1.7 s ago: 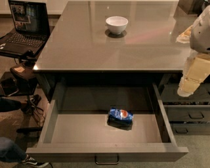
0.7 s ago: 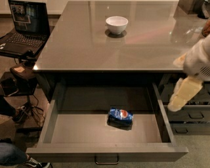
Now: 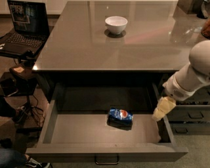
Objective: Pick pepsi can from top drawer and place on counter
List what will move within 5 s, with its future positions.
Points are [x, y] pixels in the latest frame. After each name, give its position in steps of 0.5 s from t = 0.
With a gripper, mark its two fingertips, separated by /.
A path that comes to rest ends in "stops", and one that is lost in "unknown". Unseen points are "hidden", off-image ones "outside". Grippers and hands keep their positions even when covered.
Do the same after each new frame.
blue pepsi can: [121, 117] [121, 117] [121, 117] [121, 117] [121, 117] [121, 117] [121, 117] [120, 117] [119, 116] [118, 115] [117, 115]
robot gripper: [155, 118]/[163, 85] [152, 123]/[158, 90] [148, 127]/[153, 94] [135, 131]/[138, 96] [133, 130]/[137, 96] [124, 126]/[133, 92] [119, 127]/[128, 95] [116, 132]/[125, 102] [114, 133]/[124, 104] [114, 130]/[124, 104] [113, 127]/[122, 106]

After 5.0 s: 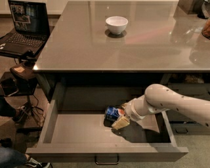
blue pepsi can: [117, 115] [128, 107] [144, 100] [158, 95] [145, 83] [126, 63] [107, 47] [94, 39] [104, 42] [113, 44] [116, 43]
robot gripper: [113, 127]/[122, 106] [125, 119]/[133, 100] [140, 112]/[150, 94] [151, 107]/[164, 89] [139, 94]/[151, 76] [121, 74]/[133, 57] [104, 58]/[115, 41] [93, 51]/[104, 33] [102, 53]/[112, 37] [110, 54]/[120, 39] [113, 53]/[123, 39]

